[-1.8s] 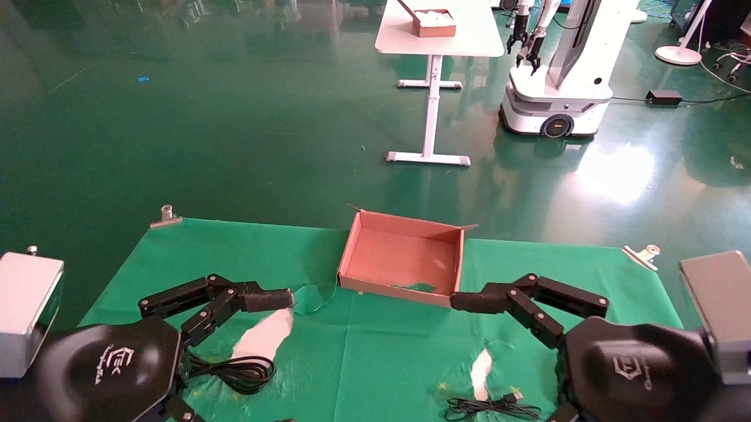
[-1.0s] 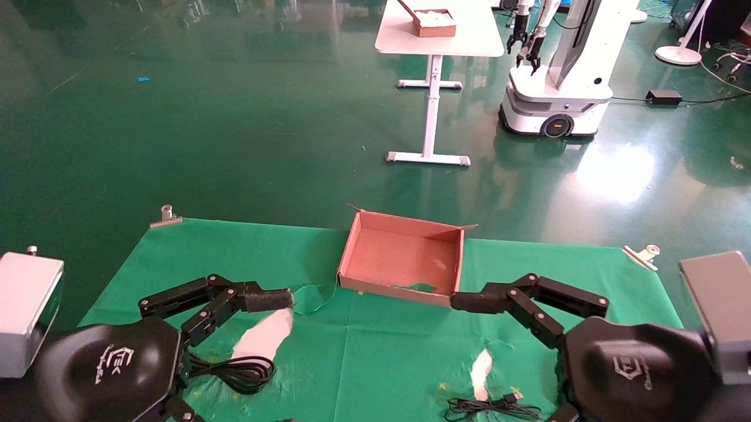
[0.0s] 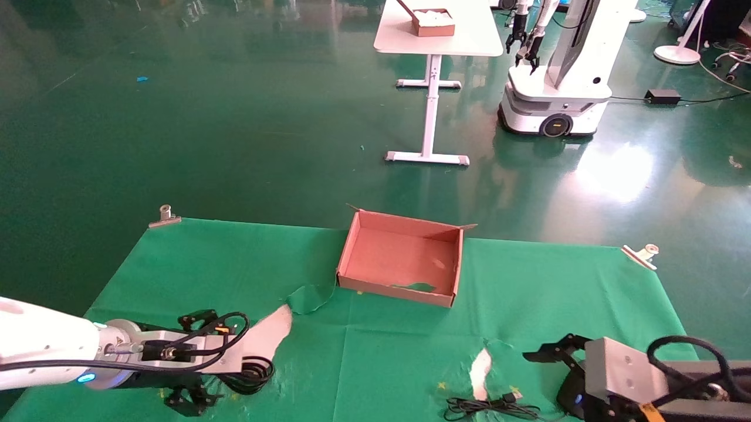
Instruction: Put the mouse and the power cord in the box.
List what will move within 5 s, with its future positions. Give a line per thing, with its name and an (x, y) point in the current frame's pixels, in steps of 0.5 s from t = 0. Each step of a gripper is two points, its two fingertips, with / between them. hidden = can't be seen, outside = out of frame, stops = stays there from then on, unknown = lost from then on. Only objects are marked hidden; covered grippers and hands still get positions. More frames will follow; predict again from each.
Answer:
black coiled power cord: (216, 374) (216, 374) (216, 374) (216, 374) (217, 371) (219, 363) (220, 352) (246, 331) (316, 296) (385, 261) (401, 270)
black wired mouse: (575, 395) (575, 395) (575, 395) (575, 395) (575, 395) (575, 395) (575, 395) (579, 386) (590, 364) (600, 342) (571, 323)
robot's left gripper: (225, 398)/(233, 346) (217, 386)/(224, 339) (217, 381)/(224, 335) (217, 381)/(224, 334) (219, 378)/(224, 337) (221, 371)/(225, 344) (223, 361)/(225, 351) (287, 297)/(287, 291) (398, 250)/(398, 244) (397, 252)/(398, 245) (382, 233)/(385, 217)
robot's right gripper: outside/(523, 356) outside/(529, 362) outside/(518, 370) (494, 417)/(498, 367) (493, 414)/(497, 370) (492, 406)/(494, 378) (492, 397)/(492, 388) (513, 339)/(514, 335) (580, 259)/(581, 255) (586, 252)/(588, 249) (560, 241)/(562, 237)

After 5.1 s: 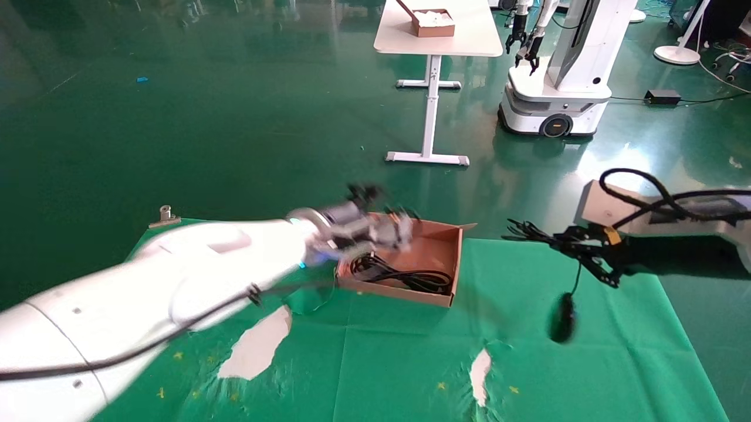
black wired mouse: (563, 319) (472, 265) (427, 254) (434, 256) stops
robot's left gripper: (367, 221)/(368, 202) (272, 209)/(267, 173) (258, 225)/(253, 181) (253, 223)/(247, 179) (254, 223)/(248, 179) (254, 223)/(248, 179) (254, 226)/(247, 182) (258, 280)/(246, 238) (284, 341)/(269, 297) (313, 378)/(299, 323) (304, 404)/(298, 318)
robot's right gripper: (554, 236)/(555, 232) (475, 207)/(476, 203) (406, 195)/(406, 191) (409, 203)/(408, 199) (409, 210)/(409, 199) (408, 262)/(414, 235) (402, 306)/(417, 264) (406, 331)/(426, 277) (439, 376)/(451, 292) (458, 404)/(464, 302) (458, 404)/(464, 303)

